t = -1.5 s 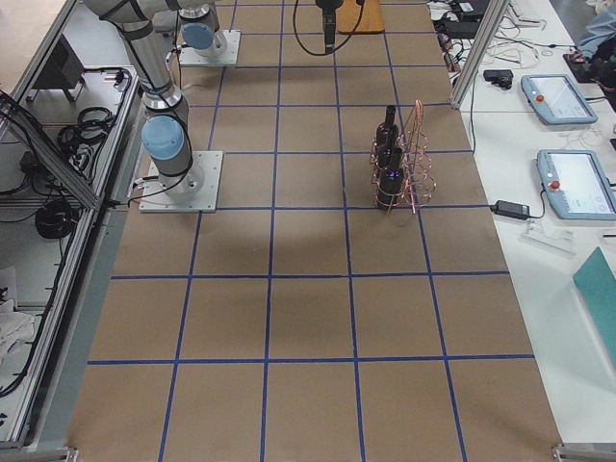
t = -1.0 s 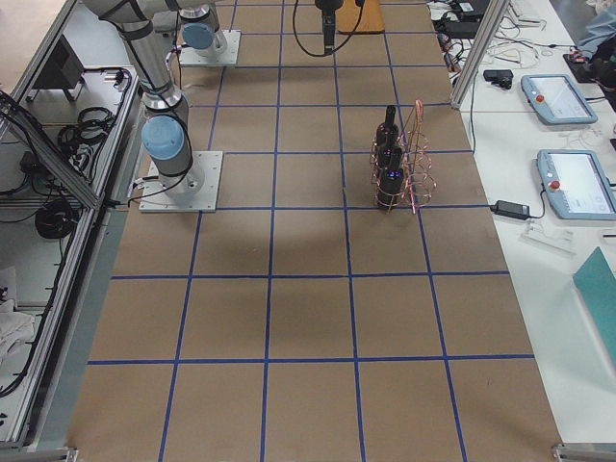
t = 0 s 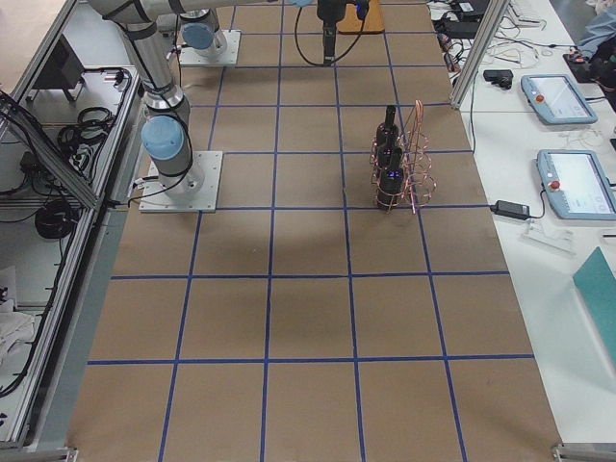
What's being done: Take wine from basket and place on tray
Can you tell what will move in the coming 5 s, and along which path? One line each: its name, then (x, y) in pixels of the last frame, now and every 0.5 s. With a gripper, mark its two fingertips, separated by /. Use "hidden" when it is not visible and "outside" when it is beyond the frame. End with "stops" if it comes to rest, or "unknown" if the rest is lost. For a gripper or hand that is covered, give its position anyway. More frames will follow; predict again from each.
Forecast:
dark wine bottle: (389, 160) (389, 160) (389, 160) (389, 160) (389, 159) (390, 152) (392, 146) (388, 135) (372, 116) (349, 100) (326, 85)
robot's right gripper: (328, 49)/(328, 67) (363, 82)/(364, 100) (387, 105)/(390, 125) (391, 118)/(394, 137) (390, 128)/(392, 145) (390, 132)/(391, 143) (393, 126)/(394, 134) (393, 101)/(395, 108) (360, 77)/(360, 84) (330, 70)/(328, 76) (321, 55)/(319, 61)

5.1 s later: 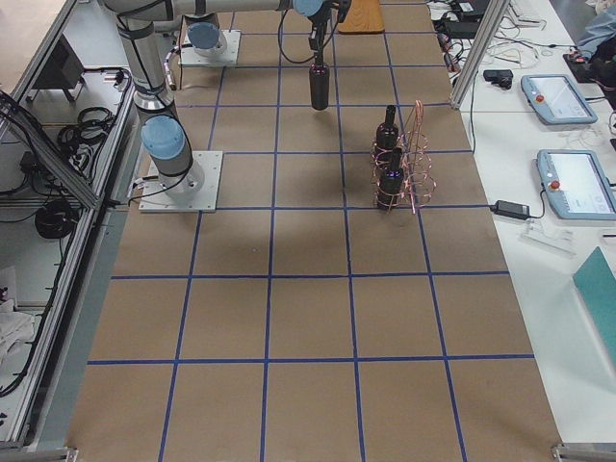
robot's left gripper: outside outside outside outside outside outside outside (322, 7)/(321, 19) (316, 24)/(313, 37) (315, 37)/(312, 51) (316, 43)/(313, 56)
robot's right gripper: (319, 51)/(316, 57) (311, 44)/(308, 49) (310, 46)/(307, 51) (313, 42)/(307, 52) (321, 36)/(315, 51) (333, 43)/(330, 59) (335, 45)/(334, 63) (331, 41)/(330, 60) (327, 41)/(325, 60) stops

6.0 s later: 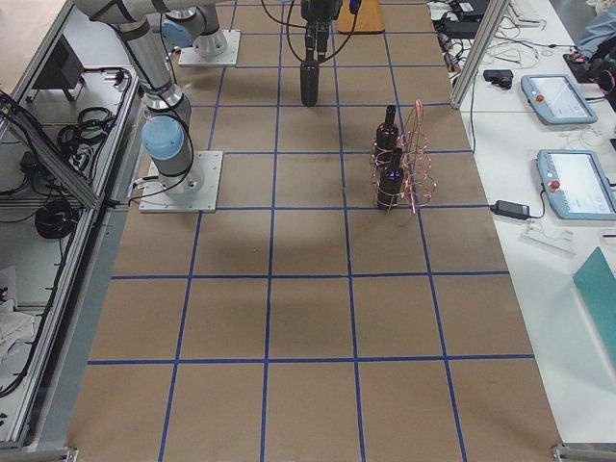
dark wine bottle: (310, 77) (315, 68) (333, 38) (349, 12) (353, 8) (358, 4) stops
robot's left gripper: (313, 51)/(312, 56) (320, 39)/(319, 44) (341, 6)/(339, 10) outside outside outside outside outside outside outside outside

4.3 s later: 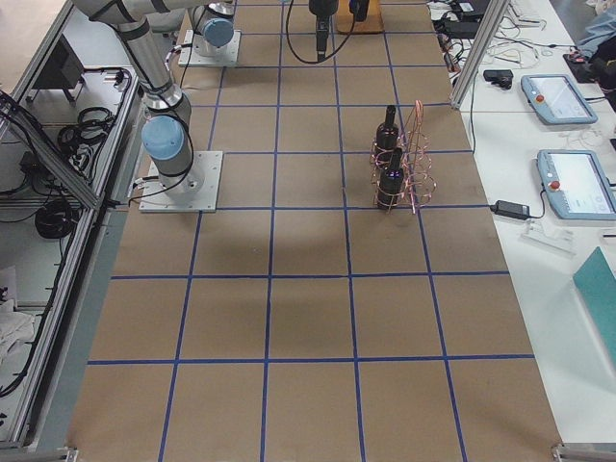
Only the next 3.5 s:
robot's right gripper: (323, 42)/(321, 60) (323, 42)/(321, 60) (323, 41)/(322, 60) (324, 41)/(322, 60) (329, 39)/(328, 58) (330, 40)/(329, 59) (337, 42)/(335, 61) (335, 43)/(333, 62)

